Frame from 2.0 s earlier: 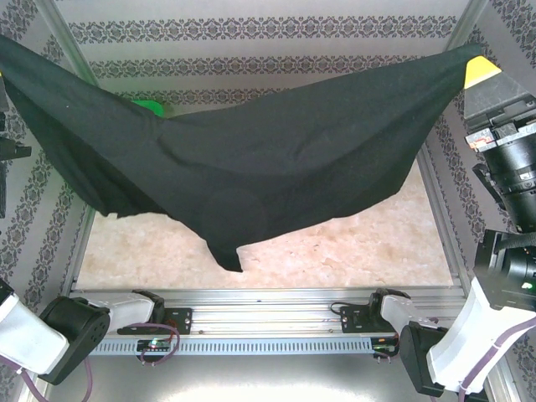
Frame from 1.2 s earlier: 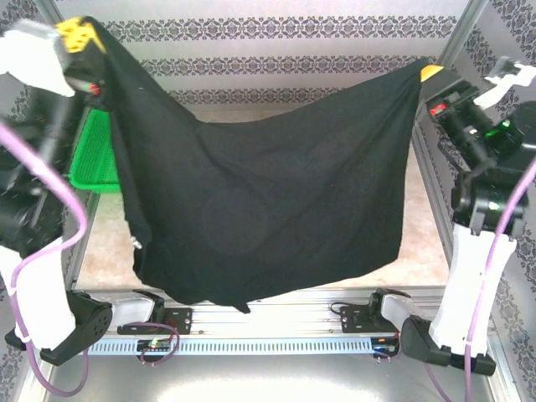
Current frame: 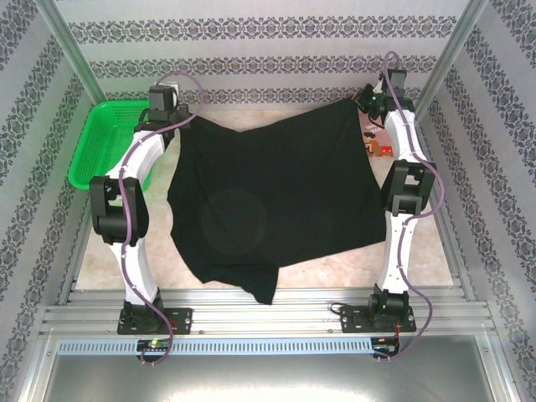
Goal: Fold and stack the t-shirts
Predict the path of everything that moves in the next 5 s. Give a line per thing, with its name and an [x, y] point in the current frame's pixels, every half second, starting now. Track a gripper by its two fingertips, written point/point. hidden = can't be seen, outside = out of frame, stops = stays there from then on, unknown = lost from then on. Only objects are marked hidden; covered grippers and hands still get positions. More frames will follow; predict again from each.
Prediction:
black t-shirt: [275, 200] [271, 192] [268, 200] [275, 207] [278, 210] [280, 211] [281, 212] [281, 212] [281, 212] [283, 215] [284, 217]
robot's left gripper: [176, 111]/[177, 111] [172, 106]/[173, 106] [175, 139]/[175, 139] [180, 166]/[180, 166] [184, 183]/[184, 183] [187, 192]/[187, 191] [193, 197]/[194, 197] [193, 211]/[193, 211] [193, 214]/[193, 214] stops
robot's right gripper: [357, 99]/[358, 99] [354, 109]/[354, 110] [357, 126]/[357, 127] [363, 144]/[363, 144] [364, 151]/[364, 151] [366, 148]/[367, 149] [367, 146]/[367, 146] [367, 148]/[367, 148] [366, 152]/[366, 152] [367, 161]/[368, 161] [370, 163]/[371, 164]

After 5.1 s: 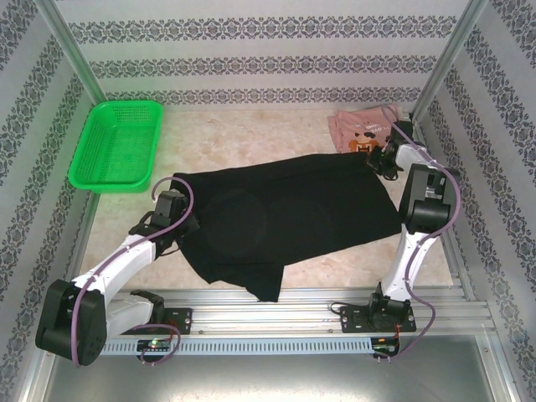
black t-shirt: [285, 218] [283, 218] [281, 219] [280, 218] [276, 217] [270, 214] stops
robot's left gripper: [192, 219]/[192, 219] [184, 229]/[199, 220] [178, 205]/[199, 191] [182, 213]/[201, 199] [177, 201]/[192, 190] [173, 192]/[189, 182] [171, 189]/[188, 179] stops
robot's right gripper: [371, 166]/[373, 167] [379, 164]/[388, 171] [359, 143]/[369, 149] [359, 156]/[366, 160] [362, 148]/[362, 149] [358, 156]/[366, 160] [363, 156]/[363, 157] [362, 160]/[372, 167] [358, 155]/[366, 162] [357, 158]/[364, 164] [360, 160]/[361, 160]

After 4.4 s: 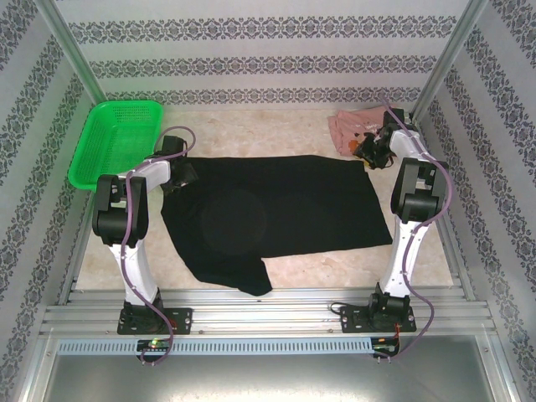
robot's left gripper: [172, 187]/[189, 178] [172, 187]/[189, 178] [172, 187]/[189, 178] [175, 181]/[193, 173] [179, 164]/[200, 154] [206, 174]/[219, 172] [210, 176]/[221, 175] [214, 172]/[221, 171] [219, 173]/[219, 173] [226, 184]/[226, 184] [236, 193]/[236, 193]
robot's right gripper: [357, 157]/[364, 163] [360, 161]/[360, 161] [364, 153]/[365, 153] [363, 143]/[368, 146] [355, 131]/[375, 143] [323, 130]/[343, 139] [310, 132]/[330, 139] stops

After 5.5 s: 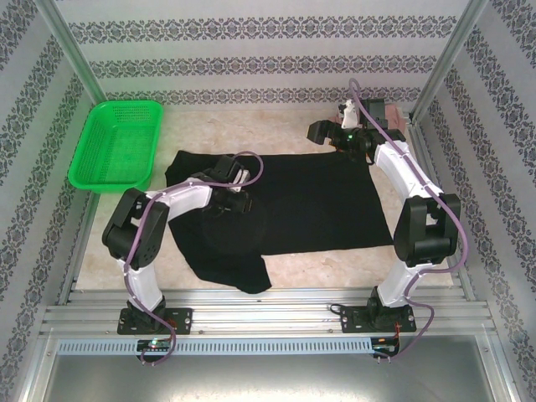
black t-shirt: [269, 209] [269, 209] [267, 206] [264, 200] [263, 195] [263, 193] [263, 193] [264, 193] [266, 191] stops
robot's left gripper: [241, 205]/[247, 206] [232, 196]/[250, 194] [200, 198]/[218, 192] [203, 170]/[220, 164] [194, 177]/[214, 166] [176, 251]/[192, 241] [186, 243]/[197, 235] [191, 238]/[194, 236] [194, 210]/[195, 210] [221, 186]/[221, 186] [214, 187]/[233, 176]
robot's right gripper: [309, 134]/[329, 143] [313, 143]/[334, 154] [306, 170]/[329, 181] [305, 170]/[327, 181] [295, 172]/[320, 181] [297, 201]/[321, 207] [311, 221]/[336, 229] [311, 221]/[337, 228] [313, 220]/[338, 228] [312, 220]/[337, 228] [309, 214]/[335, 222]

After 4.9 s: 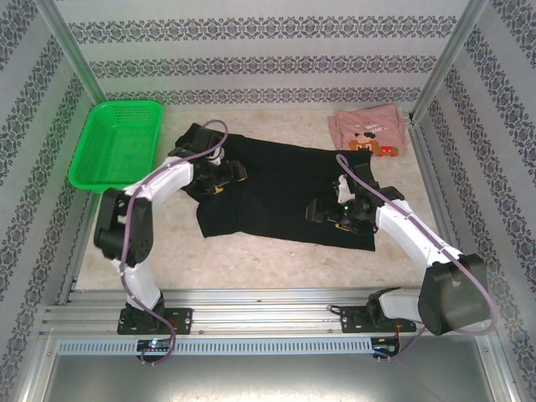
robot's left gripper: [225, 187]/[242, 178] [194, 219]/[214, 205] [171, 234]/[187, 220] [178, 229]/[187, 222] [183, 214]/[186, 212] [197, 215]/[202, 214] [214, 204]/[231, 202] [199, 212]/[211, 206] [202, 213]/[210, 207] [205, 213]/[210, 210] [207, 204]/[207, 204]
robot's right gripper: [310, 216]/[335, 225] [309, 215]/[333, 223] [310, 213]/[334, 221] [311, 213]/[336, 221] [313, 214]/[337, 222] [313, 215]/[338, 223] [314, 215]/[338, 223] [313, 216]/[337, 224] [314, 216]/[338, 224] [317, 216]/[341, 224] [323, 219]/[347, 229]

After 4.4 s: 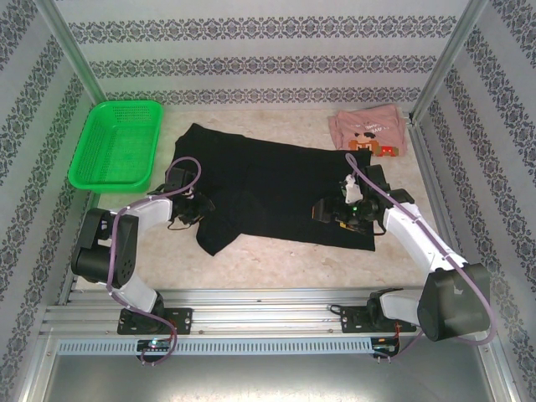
robot's left gripper: [204, 214]/[210, 209] [207, 205]/[207, 205] [197, 210]/[197, 209] [177, 224]/[177, 224] [171, 236]/[171, 236] [171, 237]/[172, 237] [172, 236]/[172, 236] [172, 235]/[172, 235] [172, 235]/[172, 235] [172, 237]/[172, 237] [171, 229]/[172, 229]
robot's right gripper: [316, 216]/[340, 224] [322, 219]/[346, 228] [341, 218]/[365, 234] [366, 230]/[389, 251] [373, 235]/[392, 254] [368, 241]/[380, 254] [371, 246]/[378, 255] [371, 245]/[378, 254] [370, 243]/[376, 252] [364, 236]/[368, 242] [365, 231]/[365, 232]

